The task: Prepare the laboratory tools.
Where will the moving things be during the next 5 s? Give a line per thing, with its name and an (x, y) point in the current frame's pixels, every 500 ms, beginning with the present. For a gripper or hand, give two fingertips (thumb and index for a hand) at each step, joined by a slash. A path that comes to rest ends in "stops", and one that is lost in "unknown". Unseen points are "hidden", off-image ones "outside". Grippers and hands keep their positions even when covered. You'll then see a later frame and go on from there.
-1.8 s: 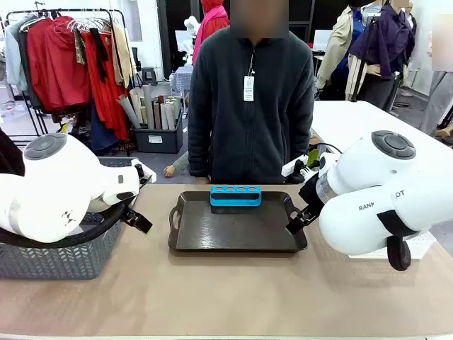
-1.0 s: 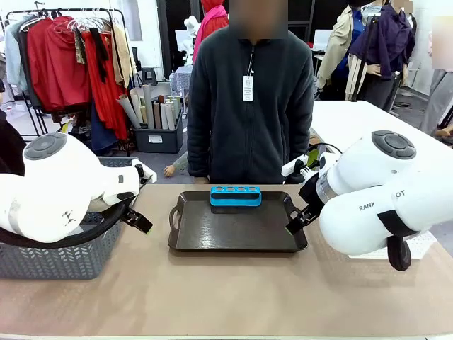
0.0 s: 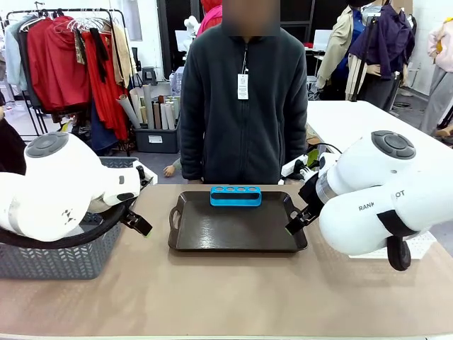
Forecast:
hand on the left: (201, 193)/(196, 202) (199, 193)/(194, 202) (197, 193)/(193, 202) (195, 194)/(190, 203) (190, 195)/(185, 203) (188, 195)/(183, 203) (188, 195)/(183, 203) (191, 194)/(186, 202) (193, 193)/(188, 202) (196, 193)/(191, 201) (198, 193)/(193, 202)
hand on the right: (284, 192)/(289, 200) outside (279, 194)/(284, 203) (274, 195)/(279, 203) (269, 196)/(274, 205) (268, 196)/(273, 205) (269, 196)/(274, 204) (273, 194)/(277, 203) (276, 193)/(281, 201) (282, 186)/(288, 193) (292, 170)/(299, 174)
robot's left gripper: (147, 234)/(125, 219) (150, 234)/(130, 220) (140, 201)/(124, 189) (135, 182)/(120, 172) (135, 184)/(120, 173) (133, 157)/(125, 150) (115, 118)/(108, 111) (107, 107)/(99, 101) (101, 104)/(93, 96) stops
robot's right gripper: (311, 216)/(289, 232) (294, 219)/(271, 233) (299, 195)/(278, 206) (312, 173)/(293, 183) (311, 176)/(292, 186) (302, 152)/(284, 154) (313, 102)/(297, 103) (336, 69)/(322, 72) (355, 60)/(340, 62) stops

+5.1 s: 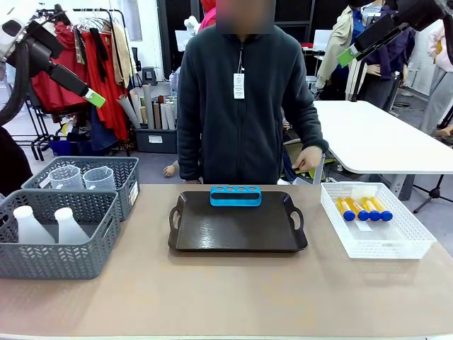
blue-capped test tube of yellow liquid: (345, 209) (347, 200) (349, 191) (351, 183) (298, 127) (261, 84) (251, 47) (247, 18) (248, 8) (246, 35) (252, 105)
hand on the right: (294, 167)/(301, 170) (312, 170)/(321, 173) (330, 174)/(342, 177) (348, 177)/(362, 180) (297, 121)/(304, 115) (263, 84)/(262, 75) (256, 38)/(253, 29) (255, 8)/(252, 4) (257, 0)/(253, 0) (254, 24)/(250, 18) (256, 97)/(254, 89)
robot's left gripper: (101, 104)/(93, 97) (101, 104)/(93, 97) (68, 111)/(64, 98) (15, 155)/(5, 140) (0, 196)/outside (4, 196)/outside (7, 213)/outside (11, 221)/outside (28, 223)/outside (36, 216)/(5, 210) (37, 217)/(8, 212)

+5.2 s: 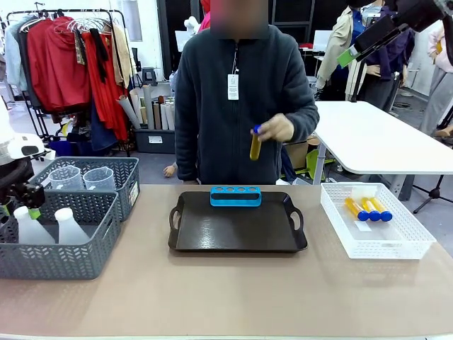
blue-capped test tube of yellow liquid: (256, 142) (255, 175) (253, 188) stops
blue-capped test tube of yellow liquid: (357, 209) (357, 209) (357, 209) (357, 209) (357, 209) (358, 208) (359, 196) (324, 148) (271, 81) (246, 31) (243, 6)
translucent white conical flask: (33, 232) (31, 228) (28, 219) (25, 179) (24, 147) (24, 148) (25, 147) (44, 106) (80, 63) (123, 57) (144, 62)
hand on the left: (197, 194)/(192, 203) (194, 193)/(190, 201) (190, 192)/(185, 200) (187, 192)/(182, 201) (187, 192)/(182, 200) (195, 189)/(190, 197) (199, 187)/(194, 196) (200, 189)/(195, 197) stops
hand on the right: (259, 138)/(258, 130) (257, 170)/(258, 164) (251, 178)/(256, 181) (286, 174)/(294, 178) (320, 178)/(334, 183) (349, 205)/(367, 207) (354, 191)/(369, 192) (325, 136)/(334, 140) (276, 70)/(273, 61) (255, 20)/(250, 14) (252, 0)/(248, 0)
robot's left gripper: (35, 217)/(12, 213) (30, 217)/(17, 214) (26, 204)/(12, 201) (19, 160)/(7, 156) (13, 120)/(3, 115) (16, 125)/(6, 121) (16, 125)/(5, 121) (35, 81)/(26, 75) (63, 28)/(58, 20) (115, 33)/(112, 26) (138, 38)/(136, 31)

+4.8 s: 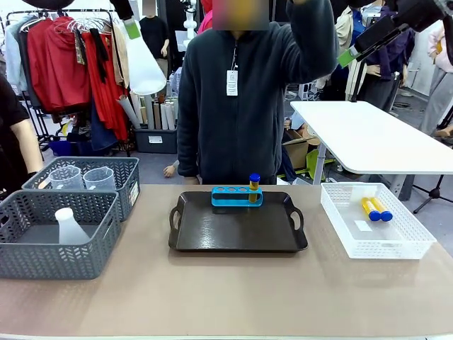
blue-capped test tube of yellow liquid: (243, 7) (243, 4) (244, 13) (245, 58) (245, 117) (243, 159) (243, 183) (243, 188) (243, 188) (243, 188) hidden
translucent white conical flask: (144, 61) (145, 63) (164, 79) (197, 111) (215, 143) (220, 156) (207, 144) (207, 145) (207, 145) (229, 159) (245, 184)
hand on the left: (197, 191)/(193, 199) (197, 192)/(193, 200) (198, 192)/(194, 200) (200, 190)/(195, 199) (200, 190)/(195, 199) (200, 190)/(195, 198) (200, 190)/(195, 198) (195, 190)/(190, 198) (188, 191)/(183, 200) (187, 192)/(182, 200) (196, 191)/(191, 199)
hand on the right: (252, 0)/(248, 0) outside outside (250, 45)/(244, 36) (245, 107)/(239, 100) (243, 152)/(236, 147) (244, 174)/(237, 172) (246, 178)/(240, 176) (265, 169)/(273, 172) (279, 186)/(285, 194) (291, 154)/(298, 163)
robot's left gripper: (133, 36)/(131, 29) (137, 38)/(136, 31) (155, 53)/(154, 47) (191, 86)/(191, 80) (212, 122)/(212, 116) (216, 133)/(216, 126) (201, 121)/(201, 115) (201, 122)/(201, 116) (201, 122)/(201, 116) (225, 139)/(226, 132) (244, 165)/(246, 158)

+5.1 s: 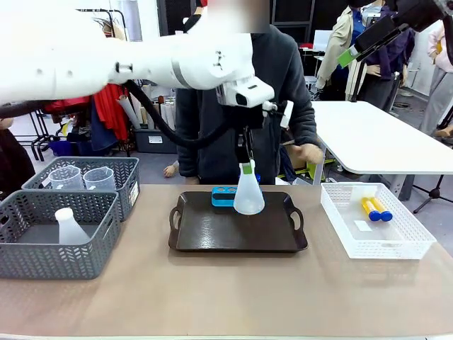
blue-capped test tube of yellow liquid: (371, 209) (371, 210) (369, 205) (366, 200) (351, 169) (309, 111) (266, 58) (246, 32) (242, 8) (243, 5) (242, 4)
translucent white conical flask: (248, 189) (257, 200) (257, 203) (253, 204) (256, 210) (259, 212) stops
hand on the right: (294, 148)/(300, 157) (349, 195)/(364, 200) (360, 201)/(376, 204) (360, 196)/(374, 198) (351, 161)/(361, 164) (313, 101)/(317, 102) (263, 52)/(260, 43) (253, 19)/(249, 10) (251, 0)/(247, 0) outside outside
robot's left gripper: (248, 171)/(249, 163) (259, 187)/(261, 179) (261, 185)/(262, 177) (257, 190)/(258, 181) (260, 198)/(261, 189) (263, 200)/(263, 191) (263, 198)/(264, 181) (262, 191)/(263, 172) (258, 183)/(257, 164) (233, 163)/(227, 144) (189, 150)/(176, 136)

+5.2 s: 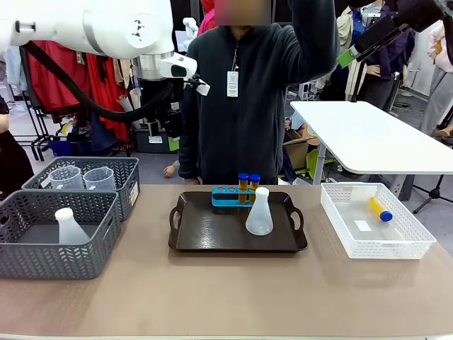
blue-capped test tube of yellow liquid: (242, 4) (242, 27) (238, 85) (232, 164) (232, 186) stops
hand on the left: (198, 192)/(193, 200) (200, 192)/(195, 200) (201, 191)/(197, 199) (203, 190)/(198, 198) (202, 188)/(197, 196) (192, 191)/(187, 199) (186, 194)/(181, 202) (185, 194)/(180, 203) (192, 191)/(187, 200) (197, 188)/(193, 197) (203, 185)/(198, 194)
hand on the right: outside outside (239, 70)/(233, 64) (234, 155)/(229, 152) (235, 177)/(229, 177) (245, 166)/(251, 171) (250, 166)/(257, 170) (259, 166)/(265, 170) (305, 173)/(316, 178) (333, 187)/(346, 192) (355, 203)/(369, 208)
robot's left gripper: (175, 149)/(158, 135) (173, 150)/(156, 136) (154, 139)/(132, 129) (128, 142)/(103, 137) (114, 165)/(87, 162) (105, 179)/(76, 178) (105, 181)/(76, 180) (109, 186)/(81, 184) (106, 190)/(79, 188) (107, 189)/(83, 186) (102, 190)/(90, 188)

